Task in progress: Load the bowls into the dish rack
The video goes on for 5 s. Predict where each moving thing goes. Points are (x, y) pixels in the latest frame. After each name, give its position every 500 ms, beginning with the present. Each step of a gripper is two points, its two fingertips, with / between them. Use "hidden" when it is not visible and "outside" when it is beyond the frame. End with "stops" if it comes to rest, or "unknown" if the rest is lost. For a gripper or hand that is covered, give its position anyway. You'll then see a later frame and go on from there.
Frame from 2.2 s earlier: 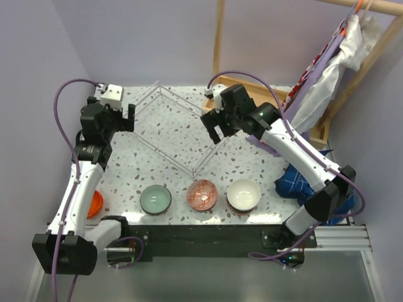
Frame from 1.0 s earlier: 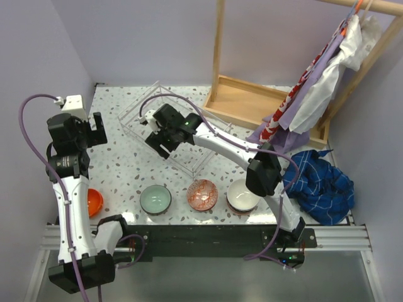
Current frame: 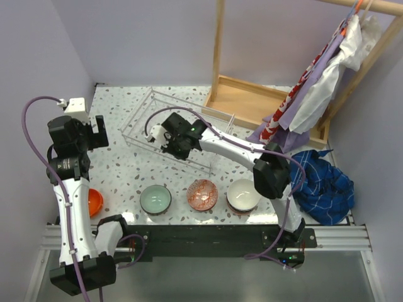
white wire dish rack: (178, 131) (183, 138) stops
robot's left gripper: (75, 135)/(102, 132) (84, 137)/(109, 136) (82, 132)/(108, 135) (84, 123)/(109, 126) (84, 126)/(109, 127) (83, 123)/(107, 122) (83, 123)/(107, 122) (84, 123)/(108, 122) (86, 123)/(110, 122) (88, 124)/(112, 123) (89, 124)/(112, 123)
robot's right gripper: (177, 157)/(177, 157) (195, 165)/(195, 165) (198, 167)/(200, 155) (194, 180)/(193, 164) (181, 209)/(176, 196) (166, 217)/(162, 206) (165, 215)/(163, 208) (162, 211)/(161, 208) stops

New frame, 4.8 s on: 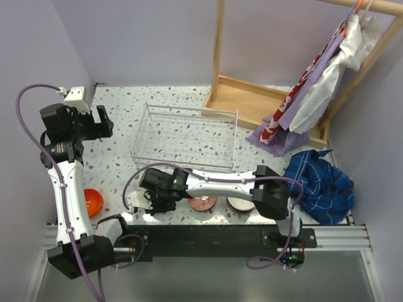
pale green bowl: hidden hidden (160, 123) (161, 105) (160, 112) (160, 117) (166, 118) (179, 126) (190, 131) stops
robot's left gripper: (89, 124)/(112, 123) (91, 123)/(113, 122) (112, 100)/(130, 101) (126, 111)/(139, 112) (130, 116)/(143, 118) (130, 117)/(143, 119) (132, 117)/(145, 119) (135, 121)/(148, 124) (126, 109)/(143, 113) (110, 109)/(130, 110) (96, 112)/(118, 111)
robot's right gripper: (162, 210)/(162, 209) (162, 201)/(162, 201) (173, 101)/(173, 101) (160, 106)/(160, 106) (162, 104)/(162, 105) (161, 113)/(161, 113) (170, 116)/(170, 116) (183, 125)/(187, 127) (186, 136)/(191, 132) (173, 200)/(168, 187) (175, 216)/(166, 206)

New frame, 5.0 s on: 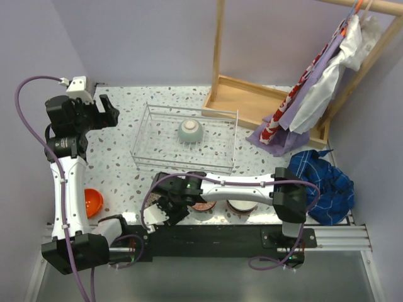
pale green bowl: (190, 131) (190, 131) (190, 131) (190, 131) (190, 131) (190, 131) (194, 132) (198, 133) (198, 133) (199, 133) (204, 132)
brown patterned bowl: (162, 198) (161, 167) (161, 135) (162, 109) (170, 108) (174, 110) (177, 115) (180, 120) (180, 121) (184, 122) (192, 122)
robot's left gripper: (96, 112)/(118, 111) (98, 112)/(119, 111) (103, 102)/(123, 101) (132, 89)/(133, 89) (151, 98)/(151, 98) (156, 112)/(156, 112) (161, 115)/(161, 115) (168, 120)/(168, 120) (170, 122)/(170, 122) (175, 122)/(175, 122) (180, 119)/(180, 119)
robot's right gripper: (175, 216)/(166, 206) (167, 207)/(167, 207) (159, 159)/(159, 159) (171, 100)/(171, 100) (179, 98)/(179, 98) (180, 103)/(180, 103) (182, 113)/(182, 113) (183, 115)/(183, 115) (184, 117)/(184, 117) (190, 122)/(192, 124) (197, 128)/(201, 128)

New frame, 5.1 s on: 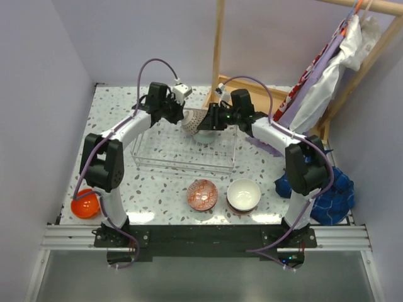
pale green bowl: (205, 132) (221, 131) (228, 131) (229, 131) hidden hidden hidden hidden hidden hidden hidden
brown patterned bowl: (194, 121) (204, 125) (216, 128) (223, 131) (225, 132) (225, 132) (225, 132) (225, 132) (225, 132) (225, 132) hidden
blue zigzag bowl with red patterned inside: (202, 194) (202, 194) (202, 194) (202, 194) (202, 194) (202, 194) (202, 194) (202, 194) (201, 192) (198, 181) (189, 152)
robot's left gripper: (184, 118)/(184, 118) (198, 119)/(198, 119) (209, 123)/(209, 123) (218, 126)/(218, 126) (220, 119)/(220, 119) (137, 101)/(150, 106) (121, 131)/(137, 136) (106, 129)/(123, 131) (102, 130)/(119, 130) (104, 128)/(120, 129) (107, 108)/(122, 110)
robot's right gripper: (198, 128)/(203, 128) (209, 120)/(213, 120) (214, 119)/(219, 119) (218, 117)/(223, 116) (220, 117)/(227, 115) (212, 157)/(216, 144) (213, 203)/(207, 192) (221, 206)/(214, 197) (216, 204)/(213, 200) (209, 196)/(208, 196) (184, 170)/(184, 170)

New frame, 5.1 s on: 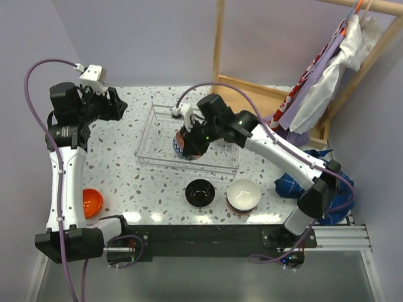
blue zigzag bowl with red patterned inside: (187, 145) (177, 130) (177, 135) (181, 143) (186, 148) (198, 151) (206, 152) (213, 155) (222, 158) (224, 159) hidden
robot's left gripper: (112, 101)/(126, 104) (148, 99)/(151, 100) (164, 111)/(164, 111) (169, 115)/(169, 115) (172, 123)/(172, 123) (178, 131)/(178, 131) (185, 143)/(185, 143) (201, 141)/(201, 141) (211, 151)/(211, 151) (171, 134)/(177, 137) (144, 120)/(158, 127)
robot's right gripper: (183, 153)/(183, 153) (171, 130)/(171, 130) (178, 130)/(178, 130) (181, 138)/(181, 138) (191, 147)/(192, 147) (202, 157)/(207, 157) (208, 146)/(214, 144) (230, 141)/(237, 137) (236, 143)/(243, 140) (222, 166)/(226, 155) (212, 204)/(205, 191)

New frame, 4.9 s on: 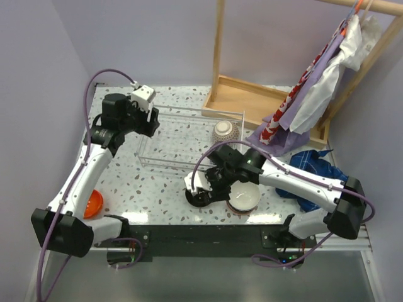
tan bowl with black inside: (200, 193) (200, 193) (199, 192) (190, 167) (193, 141) (192, 140) (195, 143) (190, 148) (192, 149) (197, 150) (202, 151)
robot's left gripper: (145, 116)/(159, 124) (134, 123)/(149, 130) (135, 127)/(149, 132) (139, 114)/(152, 120) (161, 110)/(161, 110) (175, 120)/(175, 120) (182, 130)/(182, 130) (187, 134)/(187, 134) (184, 139)/(184, 139) (188, 146)/(188, 146) (192, 148)/(192, 148)
robot's right gripper: (212, 200)/(206, 187) (211, 207)/(205, 196) (206, 205)/(206, 204) (186, 173)/(186, 173) (182, 135)/(182, 135) (193, 134)/(193, 134) (198, 136)/(198, 136) (193, 140)/(193, 140) (192, 143)/(192, 143) (201, 143)/(201, 143) (203, 146)/(207, 148)

